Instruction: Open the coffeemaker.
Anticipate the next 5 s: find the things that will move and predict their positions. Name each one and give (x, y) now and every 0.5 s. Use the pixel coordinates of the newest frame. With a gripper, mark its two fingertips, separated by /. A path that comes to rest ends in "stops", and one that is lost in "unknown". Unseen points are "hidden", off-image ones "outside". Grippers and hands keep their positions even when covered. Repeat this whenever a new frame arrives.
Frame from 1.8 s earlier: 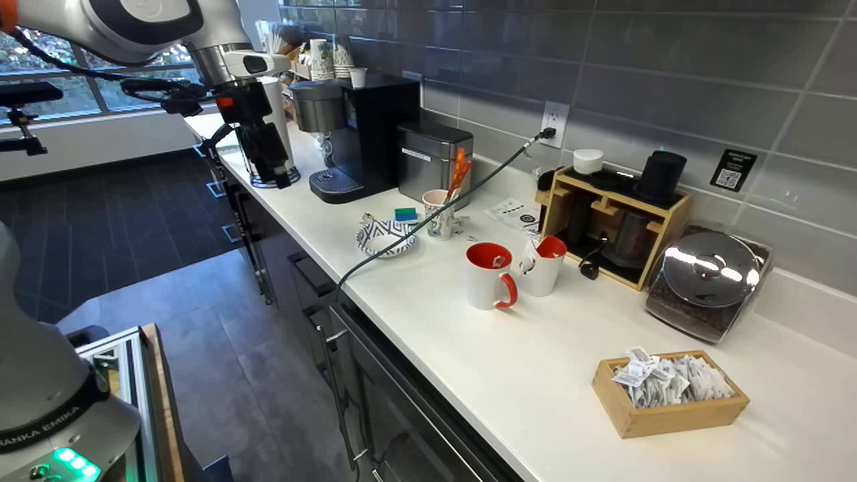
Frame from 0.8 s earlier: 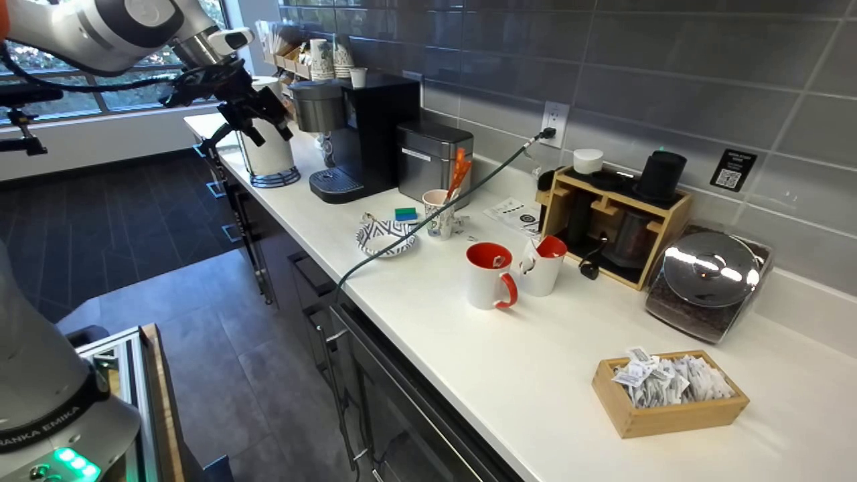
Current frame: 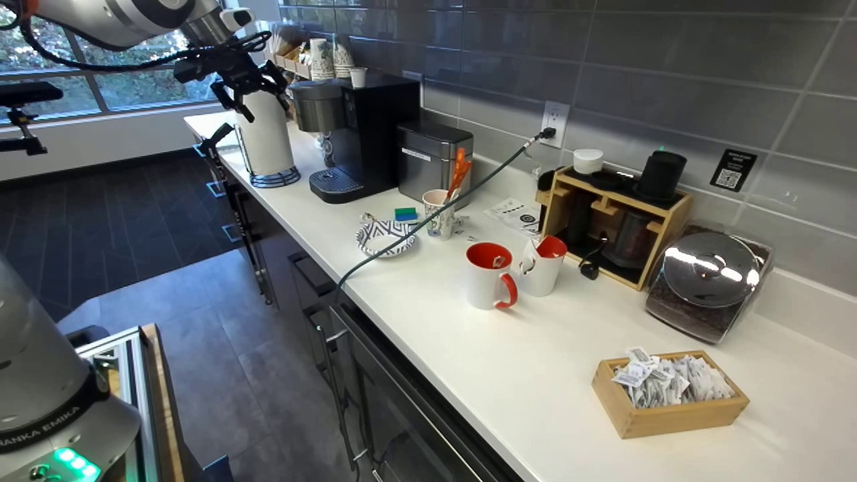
gripper: (287, 109)/(255, 121) (289, 101)/(259, 119) (279, 98)/(255, 120) (275, 83)/(256, 109) (284, 48)/(277, 82) (290, 58)/(282, 90) (297, 52)/(291, 84) (301, 57)/(294, 88) (287, 56)/(278, 87) (281, 76)/(270, 105) (283, 74)/(271, 103)

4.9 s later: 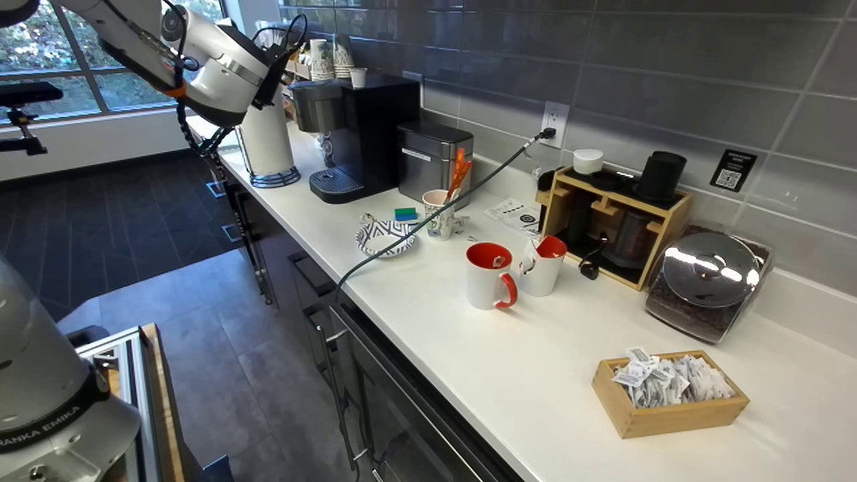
coffeemaker lid: (316, 88) (316, 88) (316, 88) (316, 88) (316, 88) (316, 88) (316, 88) (316, 88) (316, 87) (318, 78) (323, 69)
gripper: (282, 74)/(271, 103) (285, 70)/(274, 100) (293, 54)/(285, 85) (284, 49)/(278, 81) (267, 51)/(260, 83) (284, 71)/(276, 102) (293, 71)/(286, 102) (302, 60)/(296, 92) (302, 57)/(297, 89) (304, 27)/(303, 62) (317, 16)/(318, 51)

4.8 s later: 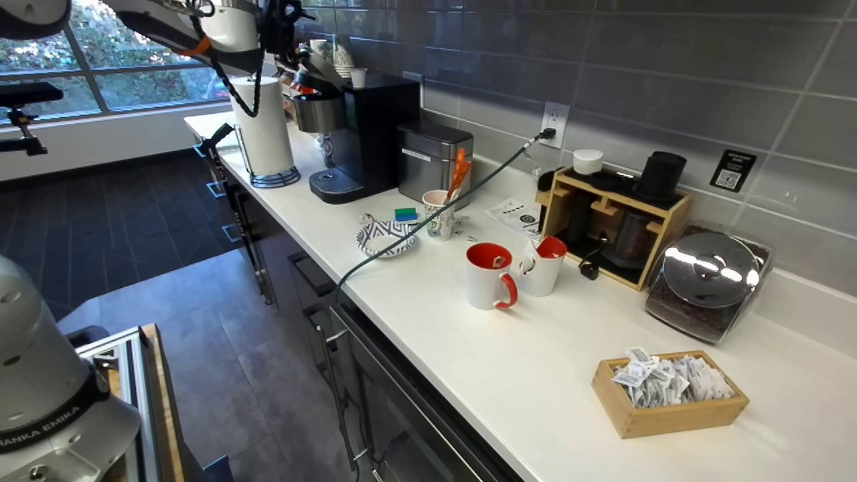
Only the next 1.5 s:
gripper: (311, 19)/(311, 55) (323, 7)/(325, 43) outside/(314, 34) outside/(276, 32)

